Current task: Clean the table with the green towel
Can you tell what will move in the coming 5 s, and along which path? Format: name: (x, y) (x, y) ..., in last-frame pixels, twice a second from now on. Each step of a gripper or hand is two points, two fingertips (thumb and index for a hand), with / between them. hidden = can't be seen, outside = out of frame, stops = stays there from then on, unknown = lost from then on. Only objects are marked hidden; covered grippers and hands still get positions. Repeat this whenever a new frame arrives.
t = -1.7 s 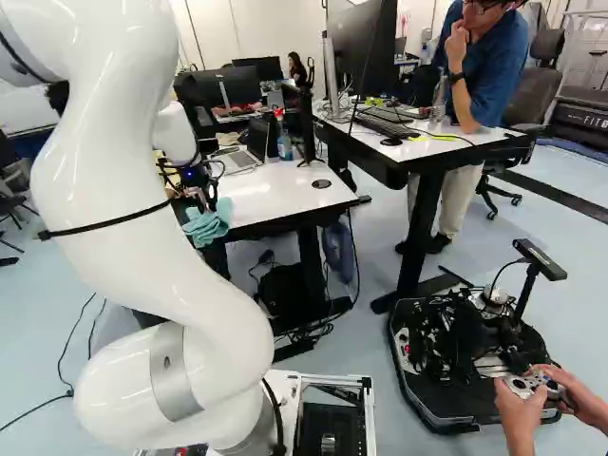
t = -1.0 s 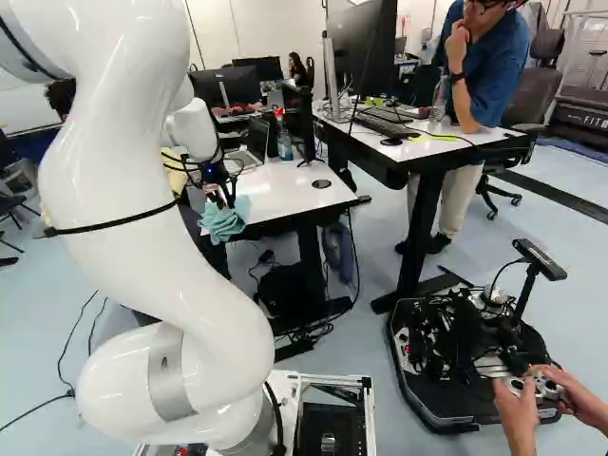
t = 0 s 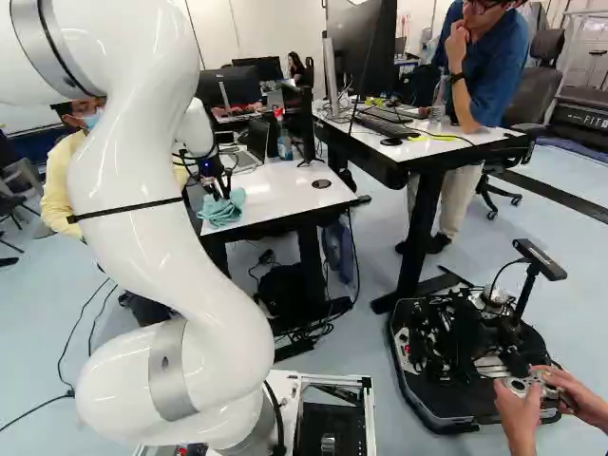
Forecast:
green towel: (222, 207) (221, 207) (219, 204) (217, 197) (215, 187) (212, 180) (211, 178) (210, 177) (207, 180) (204, 187) (204, 194)
robot's right gripper: (227, 203)/(231, 202) (225, 198)/(229, 198) (222, 192)/(226, 192) (219, 183)/(224, 182) (218, 174)/(222, 174) (215, 167)/(219, 167) (213, 165)/(218, 164) (212, 164)/(217, 164) (206, 164)/(211, 163) (204, 170)/(209, 170) (206, 181)/(211, 180)

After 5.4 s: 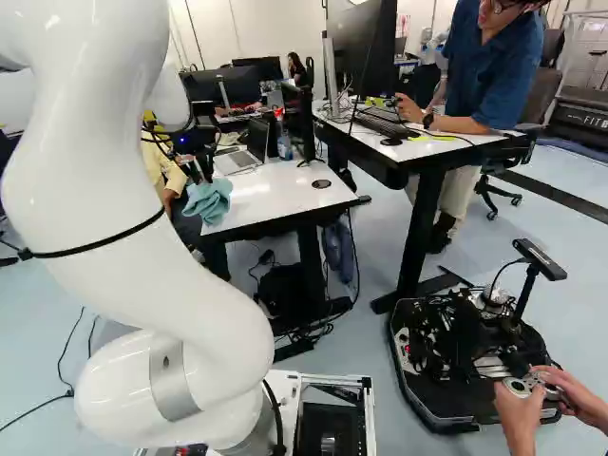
green towel: (208, 200) (214, 205) (215, 208) (217, 210) (217, 211) (217, 211) (216, 215) (216, 215) (211, 220) (210, 229) (217, 228)
robot's right gripper: (210, 187)/(215, 187) (215, 193)/(219, 193) (218, 196)/(222, 196) (219, 201)/(223, 201) (220, 203)/(224, 202) (220, 206)/(225, 205) (221, 210)/(225, 209) (221, 213)/(225, 212) (212, 217)/(216, 217) (211, 225)/(216, 224) (226, 224)/(230, 223)

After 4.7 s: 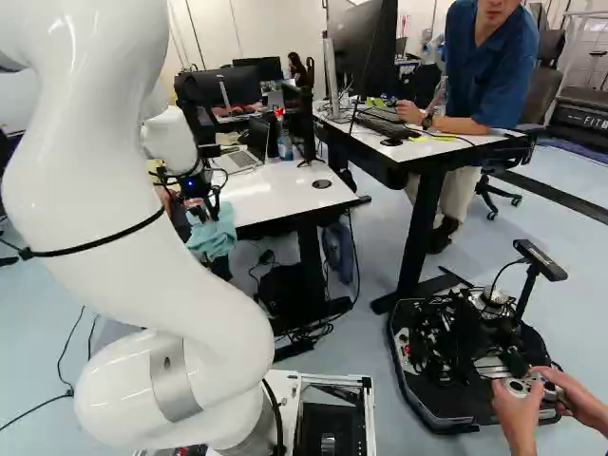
green towel: (212, 233) (220, 225) (229, 218) (222, 214) (211, 218) (212, 226) (221, 224) (229, 219) (225, 214) (221, 209) (219, 206)
robot's right gripper: (216, 226)/(221, 226) (231, 221)/(235, 220) (237, 212)/(241, 212) (227, 209)/(231, 209) (214, 215)/(218, 214) (215, 221)/(220, 221) (229, 221)/(234, 220) (236, 213)/(240, 212) (231, 207)/(235, 206) (225, 206)/(229, 205) (224, 202)/(228, 202)

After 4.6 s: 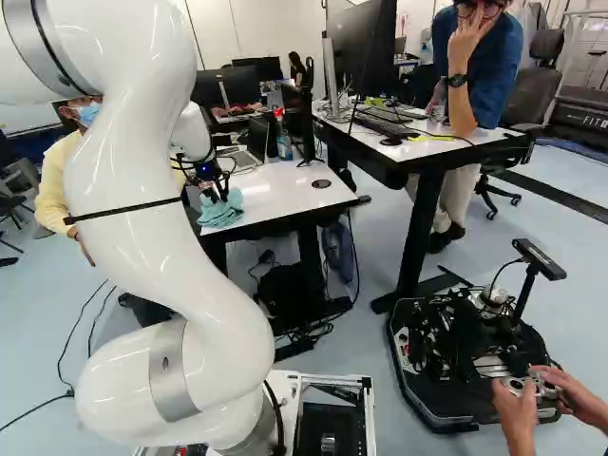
green towel: (220, 208) (219, 206) (217, 204) (216, 199) (216, 193) (217, 187) (213, 184) (214, 183) (225, 183) (239, 181) (256, 176)
robot's right gripper: (225, 206)/(229, 205) (223, 201)/(227, 200) (220, 193)/(225, 193) (218, 187)/(222, 186) (218, 179)/(222, 179) (217, 173)/(222, 172) (214, 169)/(218, 168) (215, 169)/(220, 168) (225, 168)/(230, 168) (241, 167)/(246, 167) (258, 162)/(262, 162)

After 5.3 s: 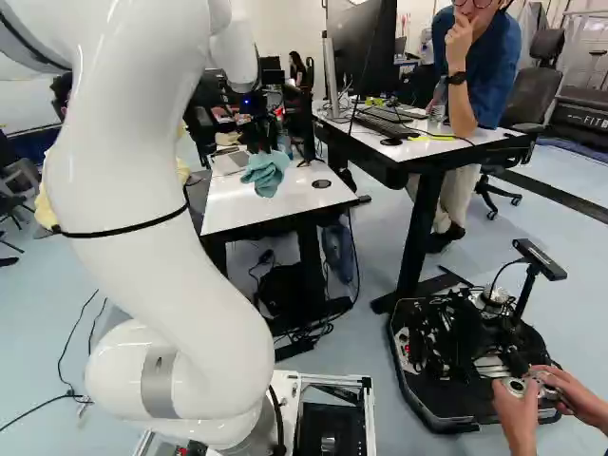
green towel: (266, 172) (280, 169) (294, 166) (309, 162) (314, 161) (318, 162) (319, 177) (320, 188) stops
robot's right gripper: (267, 159)/(271, 159) (282, 155)/(287, 155) (297, 152)/(302, 152) (311, 150)/(315, 150) (318, 148)/(322, 148) (320, 147)/(324, 147) (314, 145)/(331, 147) (305, 141)/(340, 144) stops

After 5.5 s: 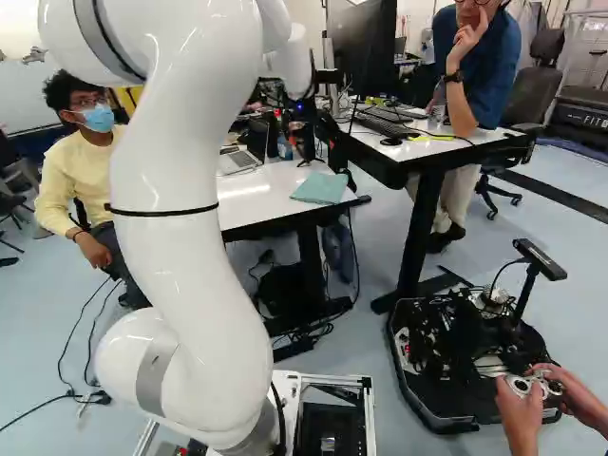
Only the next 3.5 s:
hand on the left: (536, 383)/(500, 376) (536, 383)/(500, 376) (536, 383)/(500, 376) (536, 383)/(500, 377) (536, 384)/(500, 377) (522, 376)/(503, 377) (516, 374)/(504, 378) (516, 374)/(503, 378)
robot's right gripper: (299, 145)/(334, 148) (297, 151)/(331, 154) (292, 160)/(327, 162) (286, 172)/(322, 174) (278, 185)/(316, 186) (272, 196)/(311, 197) (267, 204)/(307, 205) (264, 208)/(306, 209)

